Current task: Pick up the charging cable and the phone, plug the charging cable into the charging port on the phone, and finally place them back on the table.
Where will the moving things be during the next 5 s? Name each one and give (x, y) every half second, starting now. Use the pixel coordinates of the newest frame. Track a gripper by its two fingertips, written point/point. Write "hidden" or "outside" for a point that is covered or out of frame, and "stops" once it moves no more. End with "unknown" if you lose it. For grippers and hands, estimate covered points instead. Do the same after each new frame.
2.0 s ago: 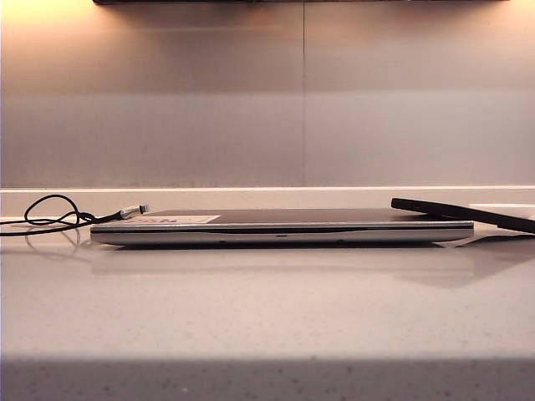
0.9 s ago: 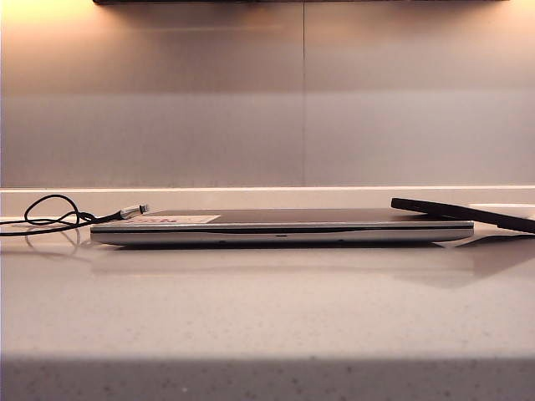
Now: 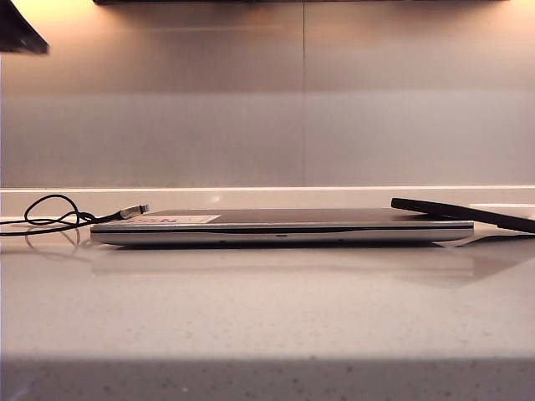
black charging cable: (70, 220) (70, 220) (70, 220) (70, 220) (70, 220) (70, 220) (67, 217) (59, 196) (61, 177) (69, 168) (74, 172)
robot's left gripper: (50, 56)/(51, 56) (92, 122)/(93, 123) (81, 161)/(102, 178) (85, 179)/(100, 200) (89, 209)/(102, 231) (96, 217)/(109, 240) (103, 226)/(105, 229) (109, 182)/(111, 183) (145, 123)/(147, 122) (174, 110)/(176, 109) (180, 120)/(182, 119)
robot's right gripper: outside outside outside outside outside outside outside outside outside outside (505, 59)/(506, 61)

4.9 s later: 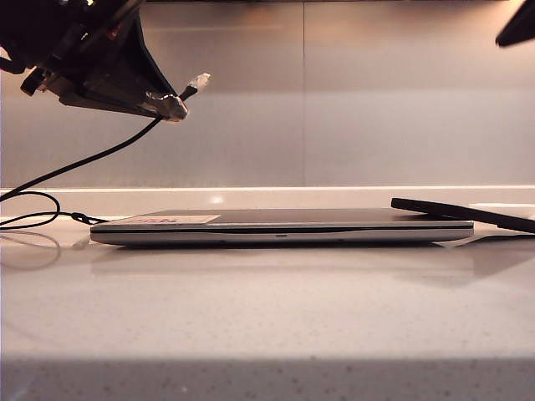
black phone: (468, 215) (468, 215) (468, 215) (468, 215) (462, 213) (457, 211) (451, 205) (447, 195) (477, 153) (528, 121) (526, 167)
robot's left gripper: (181, 116)/(184, 115) (177, 128)/(179, 127) stops
robot's right gripper: (503, 42)/(505, 44) (511, 91)/outside (520, 131)/outside (483, 172)/outside (459, 184)/(500, 241) (450, 182)/(487, 237) (459, 193)/(481, 226) (467, 200)/(472, 207) (497, 136)/(505, 140) outside outside

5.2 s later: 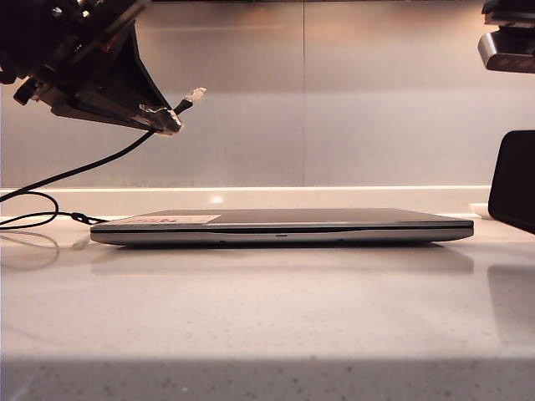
black charging cable: (73, 175) (73, 175) (76, 184) (84, 201) (91, 212) (96, 215) stops
black phone: (525, 181) (526, 195) (477, 147) (365, 106) (288, 98) (263, 116) (254, 120) stops
robot's left gripper: (177, 128)/(179, 127) (177, 128)/(179, 127) (172, 142)/(175, 141) (191, 193)/(194, 191) (217, 169)/(219, 167) (229, 178)/(231, 175) (233, 167)/(235, 164) stops
robot's right gripper: outside outside (522, 148)/(530, 149) (333, 72)/(336, 77) (296, 93)/(298, 99) (270, 111)/(271, 117) (262, 112)/(263, 118) stops

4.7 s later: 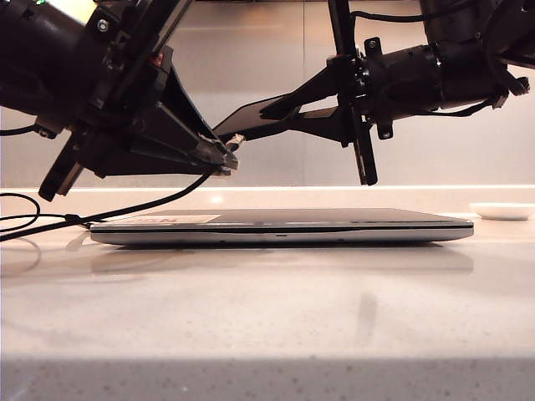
black charging cable: (98, 211) (98, 211) (100, 215) (106, 220) (140, 221) (180, 225) (213, 244) (228, 252) (231, 254) stops
black phone: (253, 122) (250, 120) (249, 123) (256, 126) (329, 127) (408, 122) (470, 162) (489, 196) (491, 217) (496, 230) (496, 230)
robot's left gripper: (233, 168)/(236, 165) (233, 168)/(236, 165) (233, 168)/(236, 165) (224, 170)/(251, 141) (234, 86)/(245, 73) (196, 94)/(198, 93) (197, 94)/(199, 93) (197, 95)/(199, 94) (196, 98)/(198, 97) (195, 98)/(197, 96) (166, 98)/(167, 97)
robot's right gripper: (261, 115)/(263, 121) (256, 114)/(258, 120) (254, 113)/(255, 119) (263, 120)/(265, 126) (328, 126)/(330, 131) (415, 113)/(418, 118) (496, 153)/(502, 157) (495, 197)/(501, 200) (497, 209)/(528, 226) (531, 174)/(531, 174) (533, 51)/(533, 51)

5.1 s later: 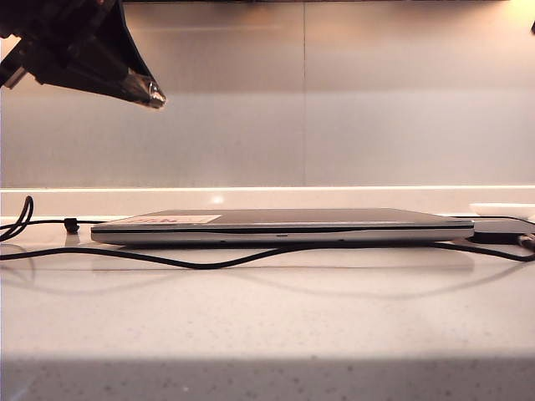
robot's left gripper: (162, 104)/(164, 103) (139, 142)/(141, 141) (115, 129)/(117, 127) (105, 138)/(107, 137) (107, 127)/(109, 126) (37, 70)/(39, 70) outside outside stops
robot's right gripper: (533, 33)/(533, 33) outside outside outside outside outside outside outside outside outside outside

